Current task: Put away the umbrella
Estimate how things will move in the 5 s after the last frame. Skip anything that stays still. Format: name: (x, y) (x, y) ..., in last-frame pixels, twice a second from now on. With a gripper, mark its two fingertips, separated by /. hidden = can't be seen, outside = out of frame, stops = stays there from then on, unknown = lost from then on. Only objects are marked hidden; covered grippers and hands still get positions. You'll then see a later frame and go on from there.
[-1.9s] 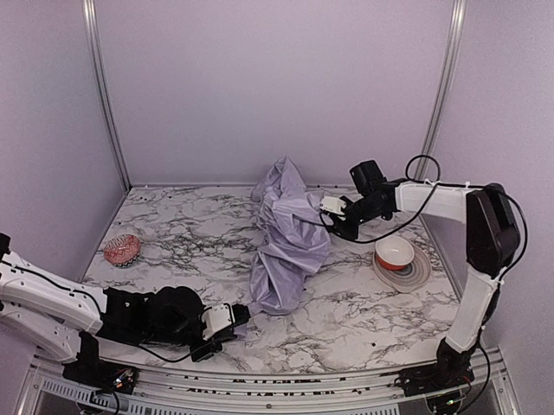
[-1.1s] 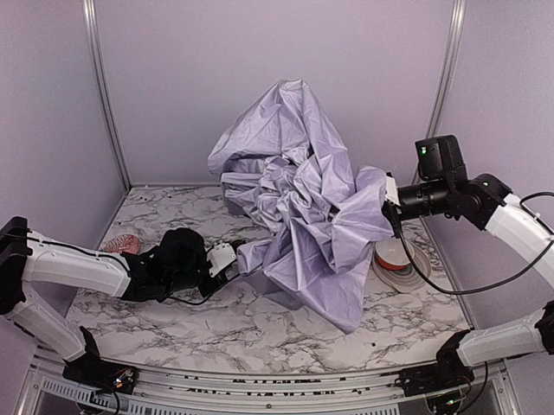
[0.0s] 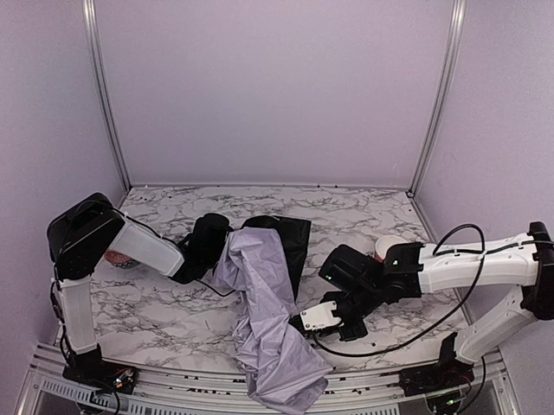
lavender folding umbrella: (274, 307) (269, 314) (268, 318) (267, 322) stops
robot's left gripper: (266, 247)/(266, 247) (261, 235)/(264, 254) (205, 186)/(222, 209) (171, 150)/(199, 162) (229, 208)/(247, 233) (195, 228)/(221, 246) (213, 243)/(231, 263) (220, 240)/(238, 263) (243, 319)/(248, 329) (249, 326)/(250, 327) (251, 326)/(251, 327)
robot's right gripper: (321, 336)/(320, 334) (315, 341)/(315, 340) (314, 344)/(314, 343) (313, 344)/(313, 343) (308, 344)/(307, 316) (303, 246)/(312, 210) (283, 231)/(298, 217) (255, 245)/(264, 236) (256, 251)/(256, 251) (277, 247)/(280, 241) (237, 265)/(245, 258)

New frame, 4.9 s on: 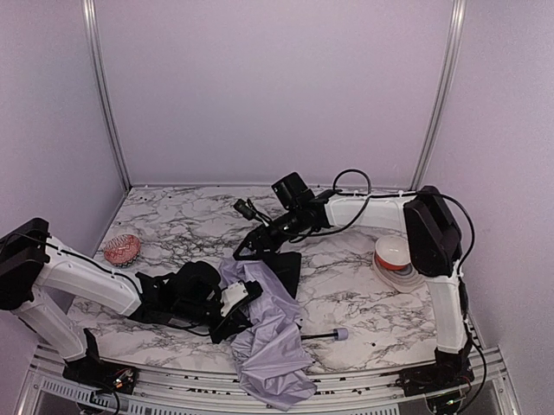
lavender folding umbrella: (268, 323) (272, 320) (273, 322) (272, 323) (273, 323) (276, 321) (277, 320) (280, 316) stops
robot's left gripper: (251, 326)/(252, 327) (251, 324)/(251, 325) (249, 322)/(250, 323) (227, 290)/(243, 323) (210, 266)/(230, 285) (216, 266)/(233, 284) (235, 274)/(244, 285) (256, 266)/(256, 266) (252, 275)/(252, 275) (250, 278)/(250, 278) (249, 277)/(250, 279)
robot's right gripper: (236, 258)/(246, 250) (259, 247)/(259, 247) (301, 307)/(301, 307) (289, 320)/(291, 317) (298, 270)/(306, 247) (264, 203)/(277, 195) (244, 258)/(245, 257) (278, 234)/(278, 234) (283, 232)/(289, 229) (259, 253)/(263, 250) (258, 255)/(259, 254)

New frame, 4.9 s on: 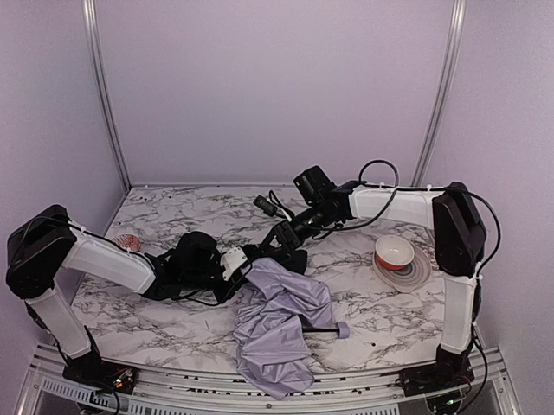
lavender folding umbrella: (281, 318) (292, 313) (304, 308) (301, 311) (300, 311) (299, 309) (288, 311) (286, 308) (283, 302) (282, 299) (280, 295)
robot's left gripper: (249, 278)/(250, 279) (247, 280)/(248, 282) (247, 279)/(250, 285) (303, 253)/(314, 278) (299, 270)/(299, 270) (288, 271)/(288, 271) (276, 285)/(276, 285) (265, 269)/(279, 291) (249, 243)/(267, 280) (282, 336)/(272, 369) (281, 344)/(275, 361)
robot's right gripper: (258, 255)/(262, 252) (279, 241)/(279, 241) (306, 247)/(306, 247) (302, 234)/(302, 234) (308, 235)/(308, 235) (325, 254)/(329, 253) (323, 272)/(336, 264) (301, 295)/(312, 287) (294, 286)/(303, 281) (293, 285)/(301, 280) (289, 287)/(297, 282)

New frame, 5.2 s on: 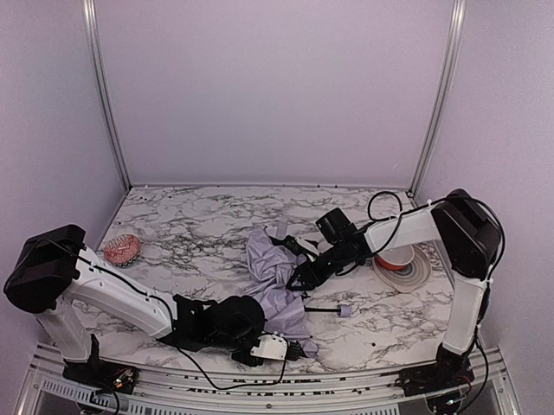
lavender folding umbrella: (279, 292) (277, 295) (275, 297) (276, 297) (275, 298) (279, 302) (281, 303) (283, 300) (287, 298) stops
robot's left gripper: (278, 343)/(278, 343) (277, 280)/(277, 280) (267, 290)/(267, 290) (269, 293)/(269, 293) (266, 292)/(267, 294) (257, 268)/(267, 285) (260, 269)/(270, 285) (255, 249)/(264, 279) (276, 292)/(267, 327) (276, 303)/(273, 322) (277, 305)/(275, 327)
robot's right gripper: (288, 289)/(294, 284) (279, 307)/(282, 302) (280, 308)/(283, 303) (301, 285)/(308, 278) (283, 295)/(284, 293) (280, 298)/(280, 297) (291, 291)/(291, 291) (291, 296)/(291, 296) (289, 294)/(289, 294) (291, 282)/(293, 280) (300, 269)/(319, 259)

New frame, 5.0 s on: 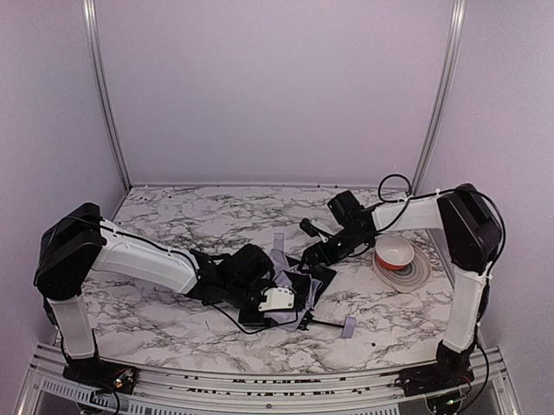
lavender folding umbrella: (288, 295) (287, 293) (286, 291) (290, 289) (293, 289) (293, 289) (293, 289) (289, 288) (281, 287) (275, 281) (273, 284)
robot's left gripper: (277, 305)/(275, 327) (279, 305)/(276, 329) (283, 308)/(280, 332) (290, 311)/(288, 327) (291, 314)/(290, 324) (291, 313)/(291, 322) (290, 314)/(290, 322) (287, 312)/(286, 324) (249, 294)/(252, 324) (235, 288)/(240, 327) (246, 294)/(246, 327)
robot's right gripper: (299, 271)/(317, 261) (282, 282)/(283, 282) (278, 262)/(278, 262) (289, 259)/(293, 258) (323, 228)/(334, 216) (314, 336)/(309, 305) (308, 326)/(303, 301) (302, 314)/(300, 303) (297, 316)/(295, 304) (280, 309)/(279, 299) (277, 321)/(276, 314)

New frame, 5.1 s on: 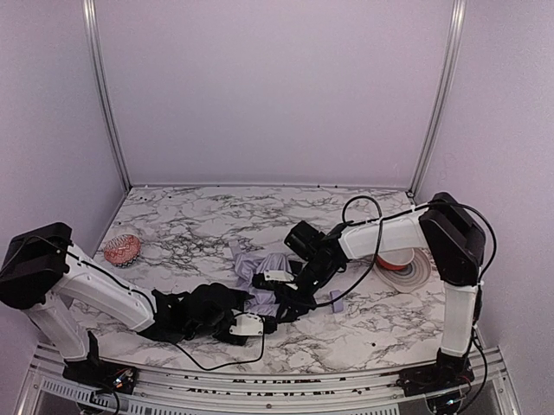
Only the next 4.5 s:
lavender folding umbrella: (273, 286) (279, 286) (284, 286) (290, 289) (292, 291) (287, 293) (279, 296) (271, 299) stops
robot's left gripper: (252, 295)/(251, 326) (263, 304)/(263, 326) (270, 305)/(271, 318) (272, 309)/(273, 319) (274, 315)/(275, 324) (274, 317)/(274, 325) (249, 301)/(255, 324) (220, 271)/(229, 307) (250, 298)/(249, 333) (257, 310)/(256, 323)
robot's right gripper: (278, 324)/(277, 317) (284, 320)/(283, 314) (305, 295)/(306, 284) (310, 313)/(309, 287) (296, 325)/(292, 295) (296, 318)/(294, 302) (294, 319)/(292, 305) (280, 326)/(279, 315) stops

